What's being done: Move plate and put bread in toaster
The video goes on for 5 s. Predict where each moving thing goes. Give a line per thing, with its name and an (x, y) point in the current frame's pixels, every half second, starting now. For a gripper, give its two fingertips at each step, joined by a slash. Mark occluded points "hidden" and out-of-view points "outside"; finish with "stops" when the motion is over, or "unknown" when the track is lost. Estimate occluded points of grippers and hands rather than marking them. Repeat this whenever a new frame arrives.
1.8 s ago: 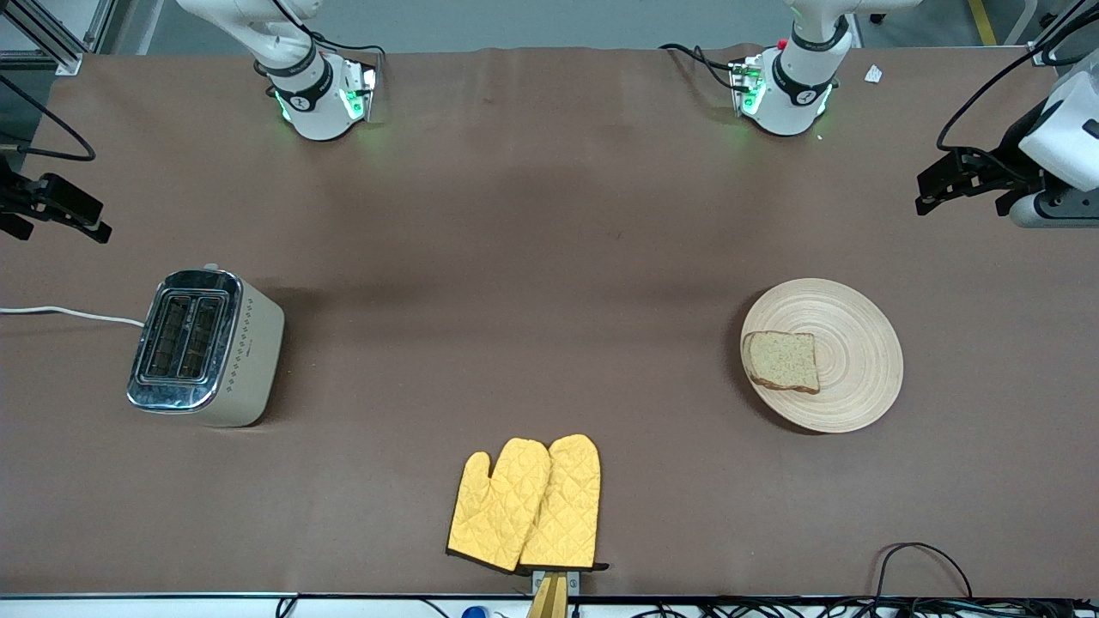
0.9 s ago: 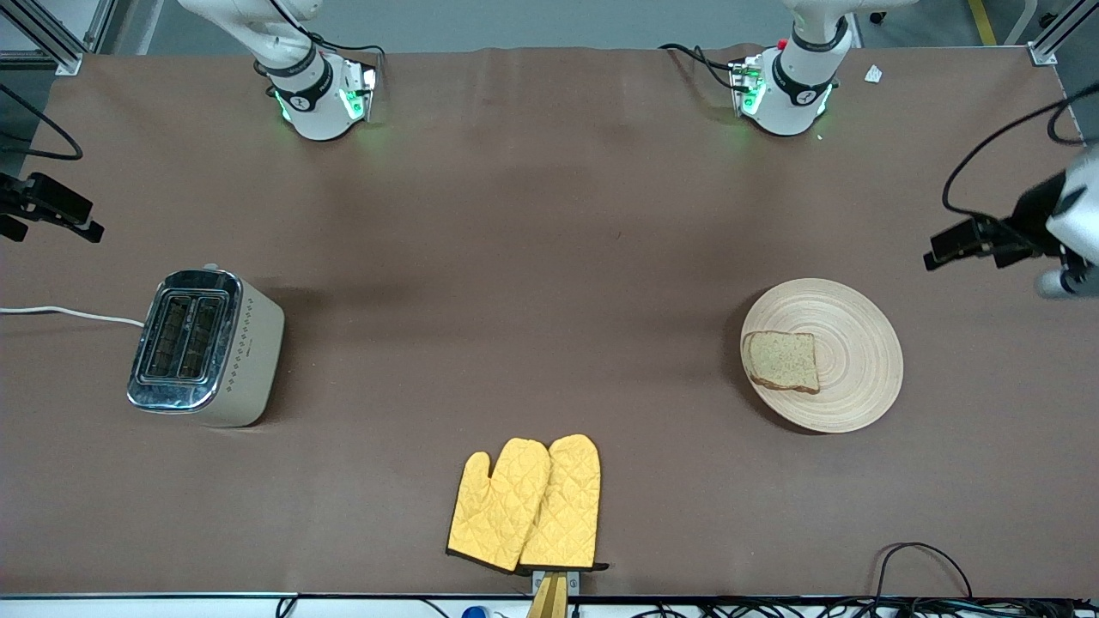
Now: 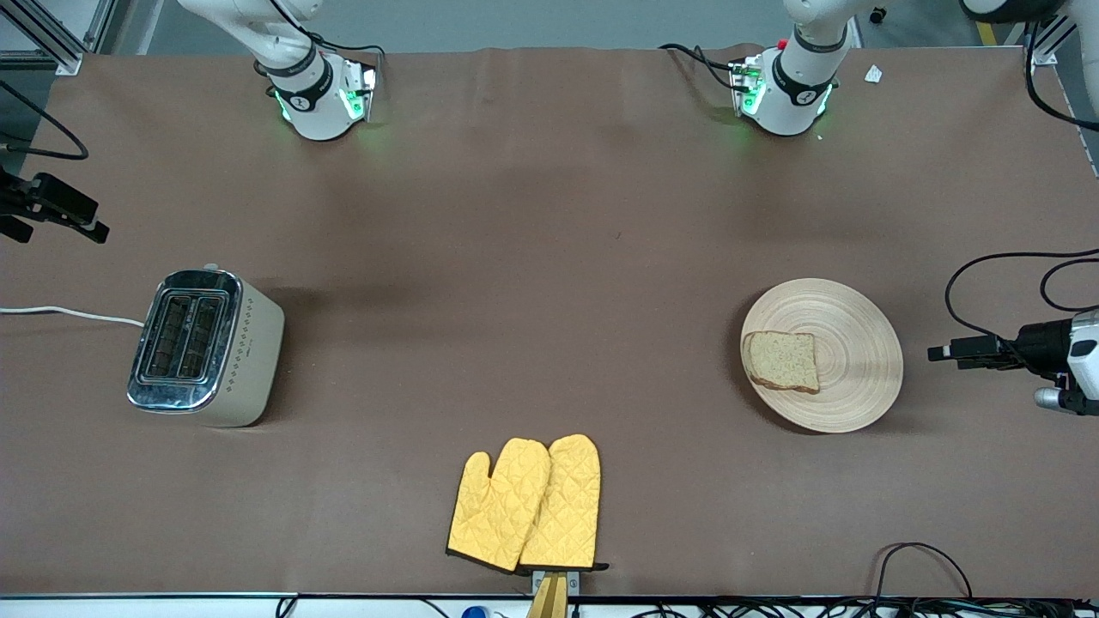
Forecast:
round wooden plate: (822, 355) (822, 355) (822, 355) (791, 356) (752, 357) (706, 359) (631, 363) (566, 358) (518, 353) (491, 348) (481, 348)
slice of bread: (781, 360) (781, 360) (781, 360) (749, 362) (709, 364) (661, 367) (586, 371) (522, 367) (475, 361) (451, 357) (441, 357)
robot's left gripper: (932, 355)/(959, 362) (911, 365)/(927, 374) (893, 372)/(903, 378) (882, 367)/(887, 370) (861, 365)/(862, 366) (782, 378)/(783, 380) (702, 384)/(704, 386) (632, 373)/(634, 375) (578, 370)/(580, 372) (555, 364)/(557, 366) (542, 364)/(552, 370)
robot's right gripper: (32, 237)/(102, 237) (34, 237)/(105, 237) (36, 237)/(107, 237) (37, 237)/(107, 237) (37, 238)/(108, 237) (39, 238)/(110, 237) (65, 247)/(133, 244) (200, 323)/(257, 322) (301, 353)/(350, 359) (333, 368)/(379, 373) (367, 357)/(413, 358)

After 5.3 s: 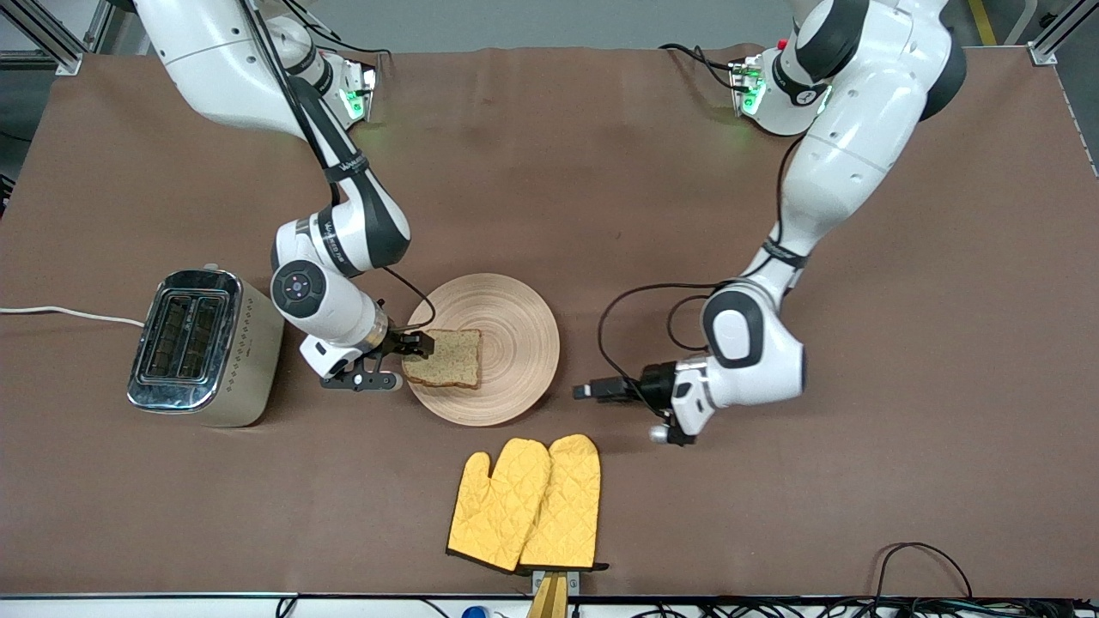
slice of bread: (441, 357) (441, 357) (441, 357) (429, 356) (376, 349) (248, 322) (181, 313) (152, 312) (155, 316) (169, 321) (180, 330)
robot's left gripper: (574, 394)/(595, 397) (674, 417)/(709, 413) (771, 318)/(832, 321) (857, 272)/(929, 268) (862, 272)/(934, 267) (863, 272)/(934, 267) (865, 272)/(936, 267) (879, 269)/(951, 266) (927, 262)/(1002, 254) (953, 205)/(1036, 204) (951, 188)/(1031, 186)
robot's right gripper: (380, 354)/(424, 354) (391, 358)/(417, 358) (396, 361)/(416, 361) (405, 362)/(408, 362) (354, 349)/(357, 349) (198, 296)/(202, 296) (158, 307)/(162, 308) (121, 316)/(125, 317) (132, 320)/(136, 320) (145, 323)/(149, 324) (157, 326)/(167, 328)

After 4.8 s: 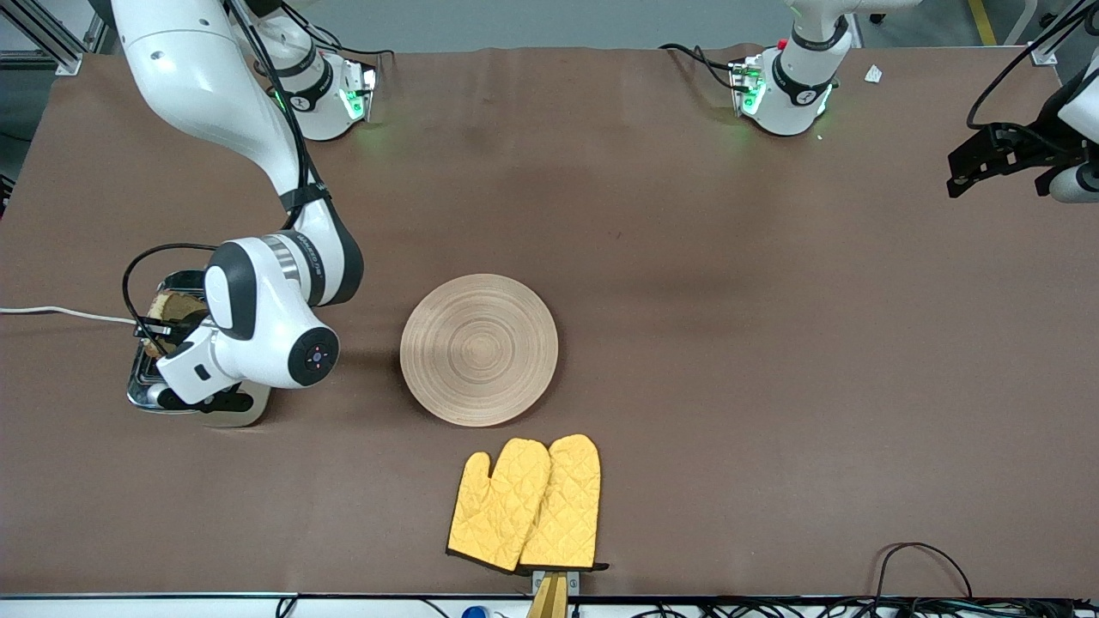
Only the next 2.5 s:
slice of bread: (173, 323) (187, 337) stops
robot's right gripper: (151, 327)/(154, 327) (154, 326)/(190, 331) (144, 321)/(212, 338) (69, 298)/(137, 319) (43, 260)/(103, 274) (59, 246)/(125, 255)

